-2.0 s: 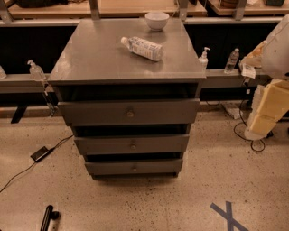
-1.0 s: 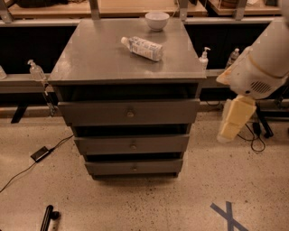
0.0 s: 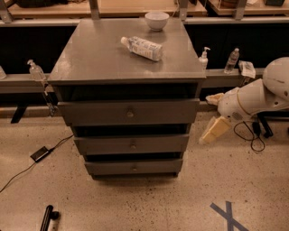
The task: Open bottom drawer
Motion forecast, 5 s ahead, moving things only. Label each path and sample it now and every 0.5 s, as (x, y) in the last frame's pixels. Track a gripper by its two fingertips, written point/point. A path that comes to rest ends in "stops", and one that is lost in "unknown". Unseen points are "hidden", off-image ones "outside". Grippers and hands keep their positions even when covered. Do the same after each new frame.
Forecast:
white gripper with yellow fingers: (206, 98)/(201, 143) (205, 101)/(199, 143) (209, 108)/(201, 146) (211, 117)/(201, 153) (203, 128)/(196, 164) (193, 140)/(191, 176) (179, 152)/(184, 189) (177, 152)/(180, 189) (169, 154)/(172, 189) (163, 155)/(166, 189) (161, 155)/(164, 189)

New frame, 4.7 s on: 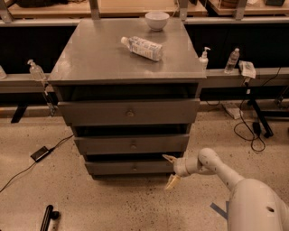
white gripper with yellow fingers: (163, 155)/(166, 189) (160, 155)/(163, 189) (159, 155)/(162, 189) (160, 153)/(164, 187) (164, 152)/(167, 183) (166, 152)/(169, 180) (166, 153)/(168, 179) (165, 155)/(167, 177) (165, 157)/(165, 171) (165, 158)/(164, 168) (165, 158)/(164, 168)

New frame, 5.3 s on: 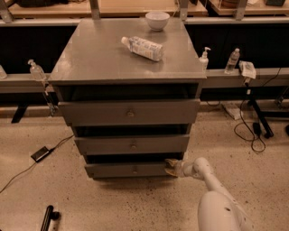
white gripper with yellow fingers: (165, 160)/(165, 169) (165, 159)/(165, 169) (165, 159)/(165, 169) (165, 159)/(165, 169) (164, 159)/(164, 171) (162, 160)/(163, 175) (160, 160)/(162, 178) (160, 161)/(162, 178) (160, 161)/(162, 178) (160, 161)/(162, 178) (160, 162)/(164, 181)

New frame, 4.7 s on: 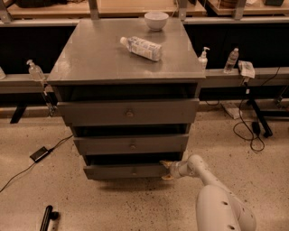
white gripper with yellow fingers: (160, 162)/(162, 178) (160, 162)/(165, 183) (160, 162)/(169, 189) (155, 167)/(169, 196) (152, 168)/(168, 198) (150, 166)/(167, 197) (152, 163)/(168, 193) (154, 160)/(167, 189) (155, 160)/(164, 188) (156, 166)/(161, 187) (158, 182)/(159, 184)

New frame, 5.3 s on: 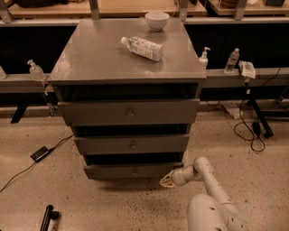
white gripper with yellow fingers: (160, 182)/(161, 185) (165, 178)/(166, 180) (166, 176)/(167, 178) (165, 177)/(166, 179) (165, 176)/(166, 178) (165, 167)/(168, 184) (168, 155)/(173, 188) (169, 153)/(171, 186) (169, 154)/(171, 187) (166, 157)/(167, 184) (162, 159)/(161, 176)

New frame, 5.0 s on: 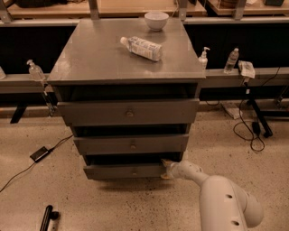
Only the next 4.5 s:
white gripper with yellow fingers: (162, 159)/(161, 176) (162, 161)/(161, 174) (162, 162)/(160, 174) (162, 162)/(160, 174) (162, 162)/(160, 174) (162, 162)/(160, 174) (162, 162)/(160, 174) (162, 162)/(161, 178) (163, 163)/(162, 182) (164, 163)/(163, 185)

